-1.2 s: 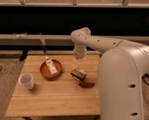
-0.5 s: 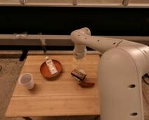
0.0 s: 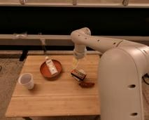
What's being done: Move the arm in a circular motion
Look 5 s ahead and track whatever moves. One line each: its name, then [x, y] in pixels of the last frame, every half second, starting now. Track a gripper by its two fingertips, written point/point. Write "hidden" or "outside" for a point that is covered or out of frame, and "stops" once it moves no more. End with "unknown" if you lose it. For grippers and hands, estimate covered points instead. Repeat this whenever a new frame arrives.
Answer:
robot gripper: [74, 68]/[81, 64] [74, 68]/[81, 64] [74, 68]/[81, 64] [72, 66]/[80, 62] [70, 63]/[77, 60] [60, 62]/[67, 59] [47, 70]/[54, 65] [37, 84]/[43, 76] [34, 103]/[38, 92] [42, 119]/[44, 109] [58, 117]/[60, 105]

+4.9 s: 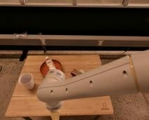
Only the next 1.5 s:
robot gripper: [56, 119]/[57, 108] [69, 103]/[70, 91] [75, 86]/[77, 77] [74, 71]/[78, 65]

